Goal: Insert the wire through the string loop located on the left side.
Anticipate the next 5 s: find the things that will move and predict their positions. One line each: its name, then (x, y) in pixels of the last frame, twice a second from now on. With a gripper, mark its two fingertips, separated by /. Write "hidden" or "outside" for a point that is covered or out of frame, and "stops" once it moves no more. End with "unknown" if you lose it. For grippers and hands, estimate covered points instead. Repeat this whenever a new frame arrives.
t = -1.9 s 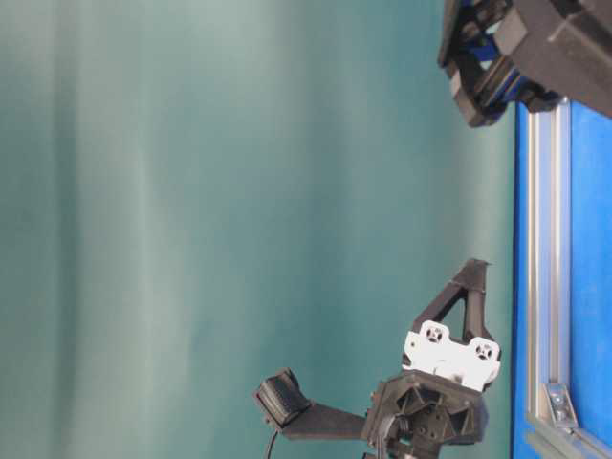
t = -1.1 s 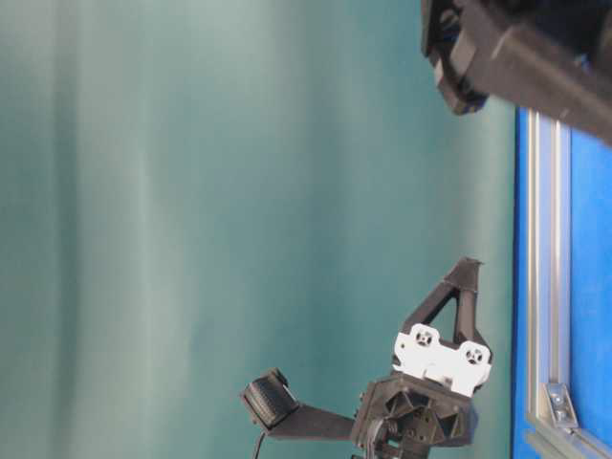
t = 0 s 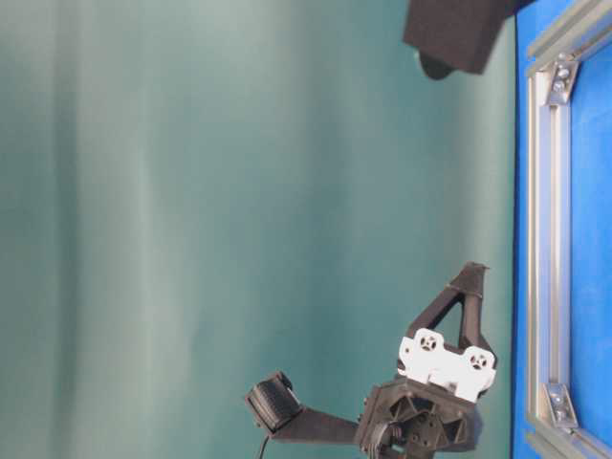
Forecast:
left gripper: (481, 265)/(478, 263) (483, 267)/(480, 265) (484, 268)/(481, 266) (484, 268)/(481, 266) (485, 270)/(482, 268) (485, 271)/(482, 269) (485, 271)/(482, 269) (485, 271)/(482, 269) (488, 272)/(485, 270) stops

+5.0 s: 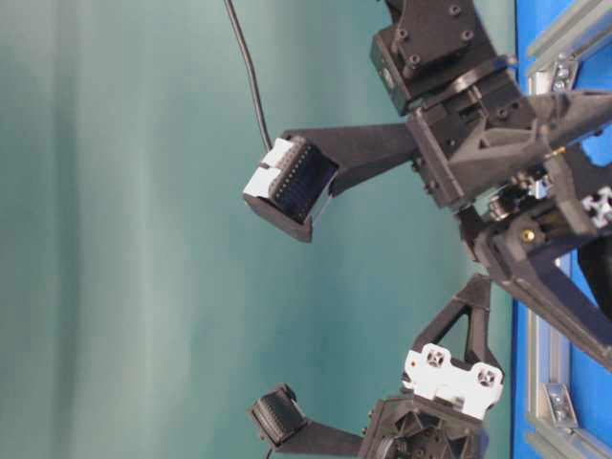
left gripper: (487, 276)/(484, 274) (487, 276)/(484, 274) (487, 276)/(484, 274) (487, 276)/(484, 274) (487, 276)/(484, 274) (488, 279)/(485, 277) (491, 319)/(488, 317) (490, 438)/(486, 436) outside outside outside

